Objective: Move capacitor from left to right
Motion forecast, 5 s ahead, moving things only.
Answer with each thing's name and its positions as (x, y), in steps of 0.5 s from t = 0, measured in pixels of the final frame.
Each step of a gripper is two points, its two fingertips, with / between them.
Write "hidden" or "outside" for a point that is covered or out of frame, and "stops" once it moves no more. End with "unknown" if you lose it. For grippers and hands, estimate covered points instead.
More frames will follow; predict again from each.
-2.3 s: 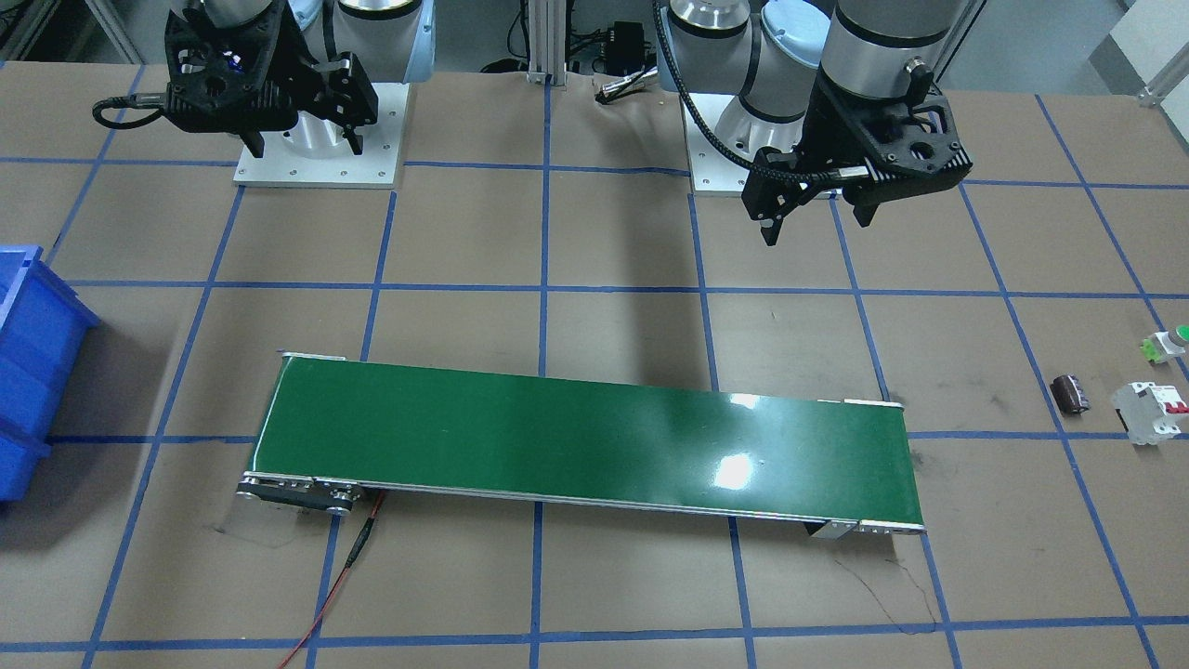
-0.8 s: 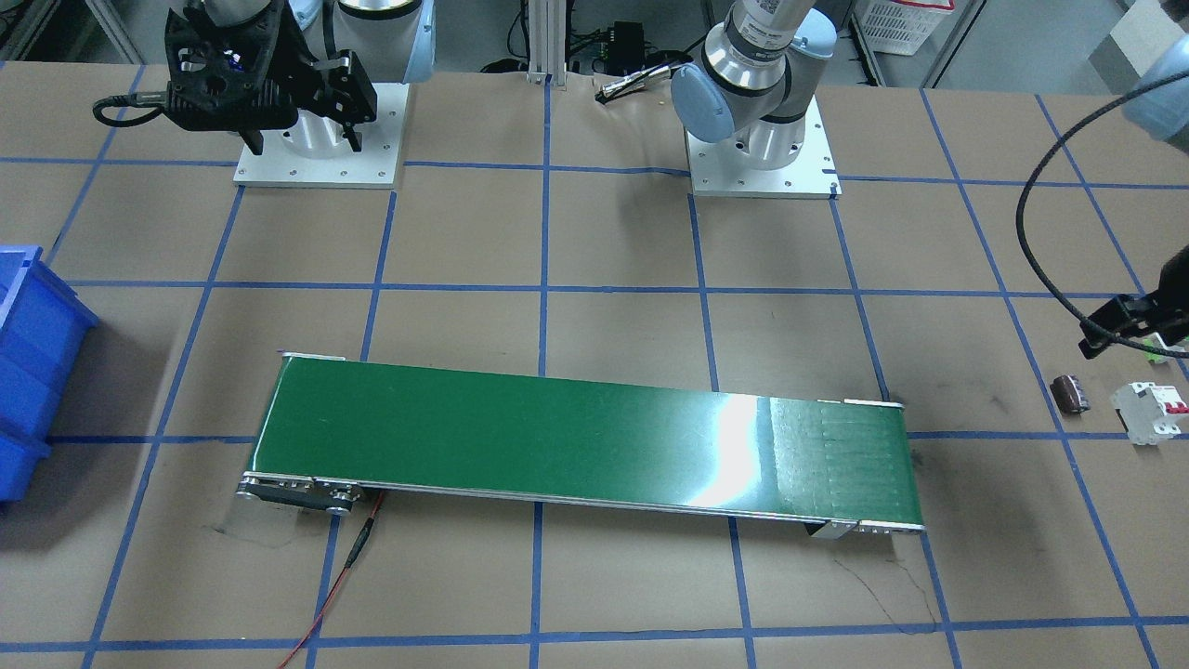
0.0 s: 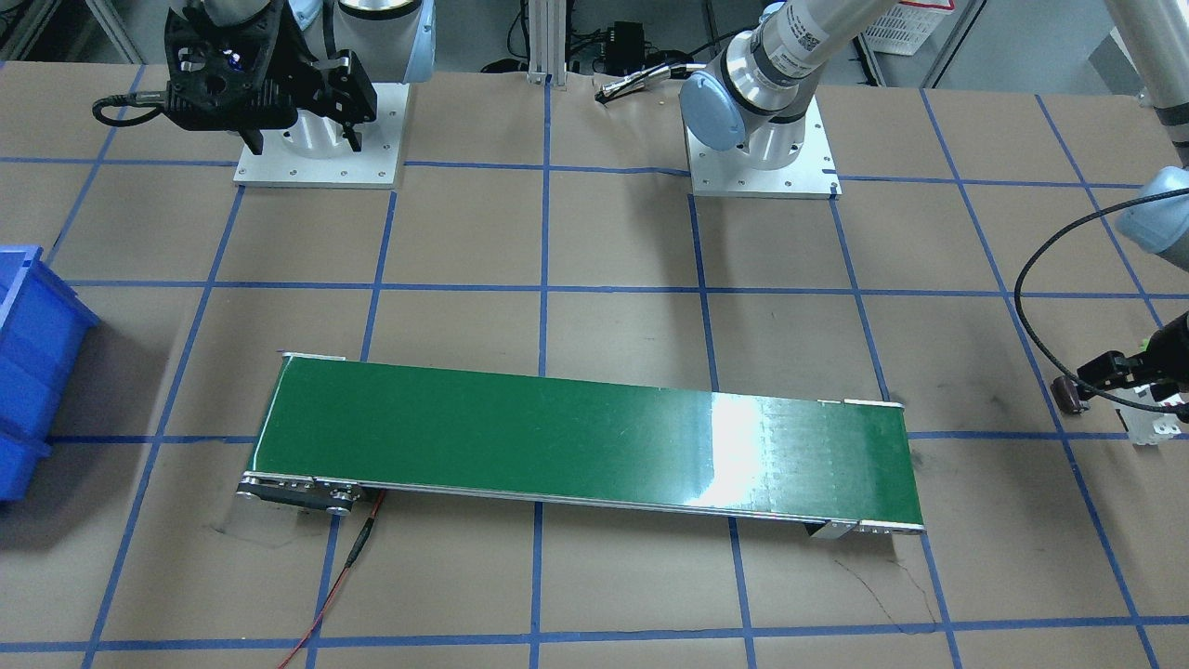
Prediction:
small dark cylindrical capacitor: (1070, 394) (1070, 394) (1070, 394) (1070, 394) (1070, 394) (1070, 393) (1069, 386) (1020, 391) (917, 409) (884, 425) (872, 441)
robot's left gripper: (1147, 395)/(1079, 395) (1108, 395)/(1045, 392) (1100, 392)/(1039, 389) (1097, 392)/(1038, 389) (1083, 394)/(1043, 391) (1075, 394)/(1051, 392) (1088, 382)/(1066, 380) (1026, 379)/(1001, 378) (916, 395)/(890, 395) (896, 428)/(870, 425) (874, 437)/(847, 434)

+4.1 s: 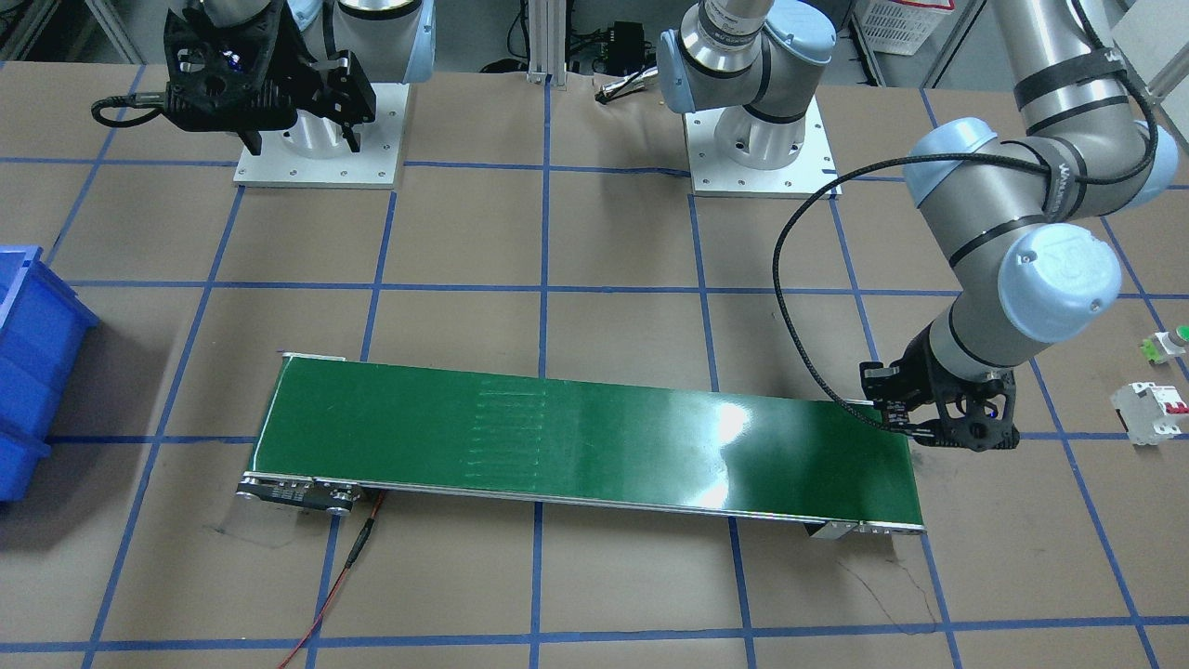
small dark cylindrical capacitor: (894, 413) (881, 429) (869, 445) (861, 458) (857, 469) (817, 469) (773, 468) (738, 465) (702, 462) (666, 460) (634, 457)
robot's left gripper: (905, 402)/(878, 401) (888, 432)/(861, 429) (873, 438)/(847, 435) (875, 451)/(849, 448) (881, 471)/(849, 468) (898, 461)/(825, 458) (884, 383)/(804, 384) (861, 286)/(775, 283) (838, 261)/(751, 252) (879, 262)/(787, 262) (861, 266)/(770, 264)
robot's right gripper: (354, 153)/(264, 156) (354, 153)/(265, 157) (354, 156)/(265, 159) (356, 161)/(267, 165) (360, 197)/(272, 201) (363, 312)/(274, 317) (367, 378)/(286, 381) (375, 429)/(300, 434) (394, 429)/(327, 439) stops

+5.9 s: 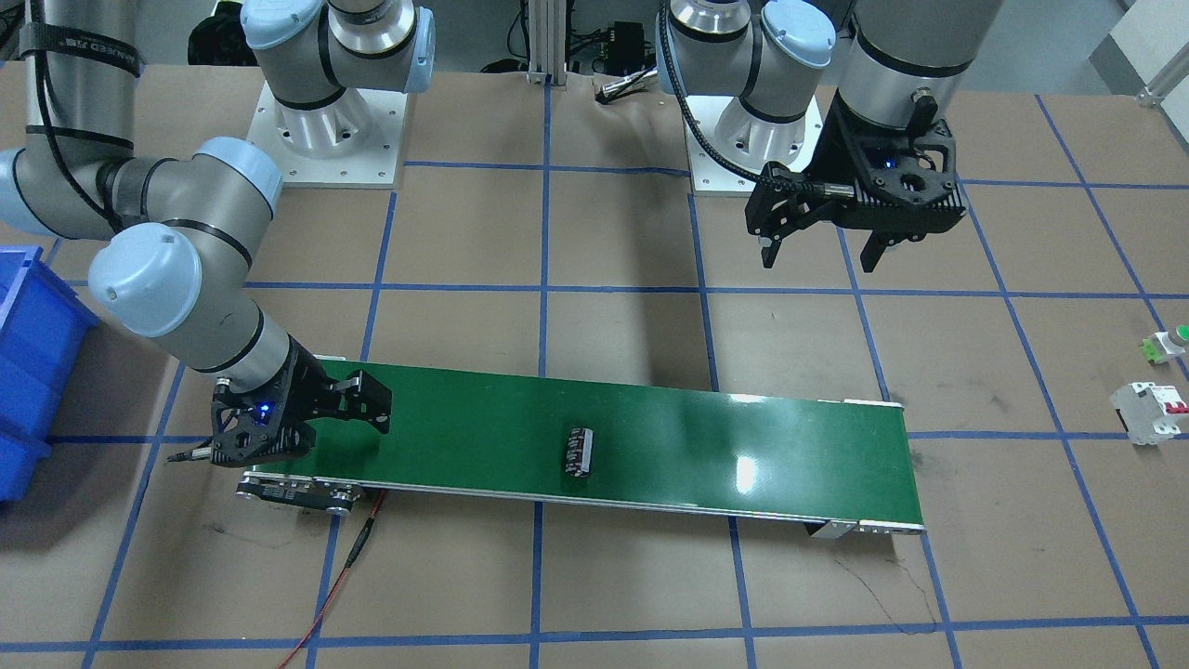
small dark cylindrical capacitor: (580, 450) (535, 447) (491, 444) (450, 441) (411, 440) (365, 438) (281, 436) (197, 434) (134, 433) hidden hidden
robot's right gripper: (388, 428)/(321, 440) (390, 428)/(324, 440) (396, 429)/(330, 437) (409, 426)/(343, 432) (413, 426)/(347, 432) (406, 427)/(340, 432) (363, 431)/(332, 432) (291, 426)/(261, 429) (107, 419)/(71, 427) outside outside

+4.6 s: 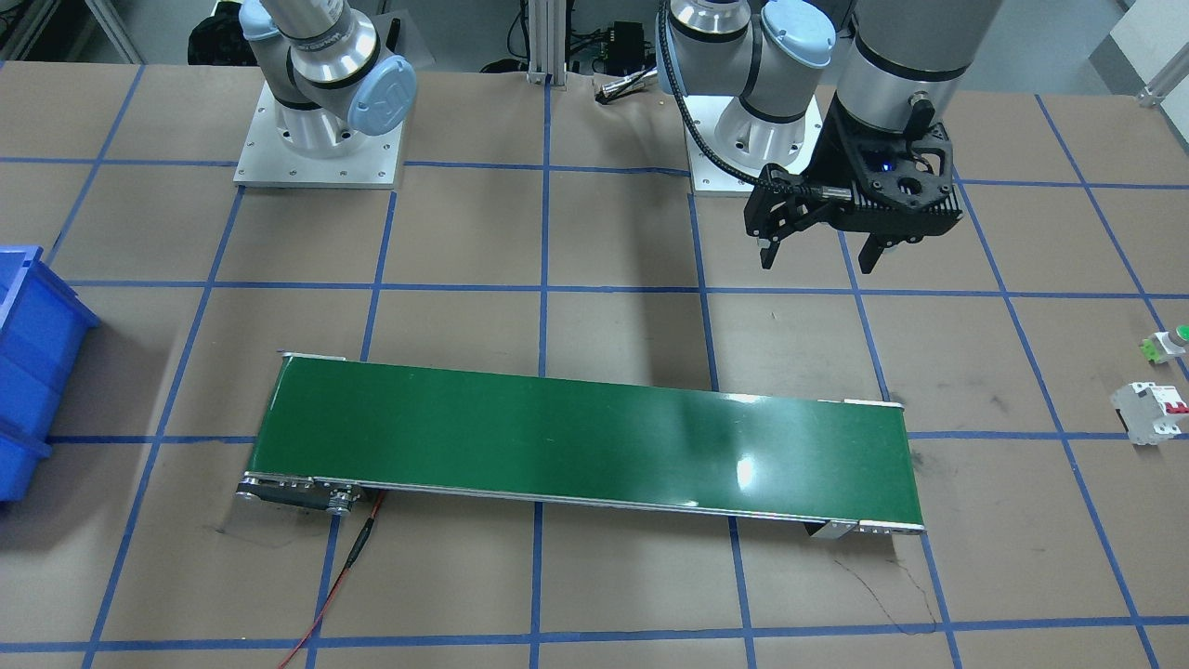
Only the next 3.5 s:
robot's right gripper: outside outside outside outside (157, 253)/(60, 281) (338, 245)/(243, 258) (356, 243)/(261, 255) (367, 246)/(274, 255)

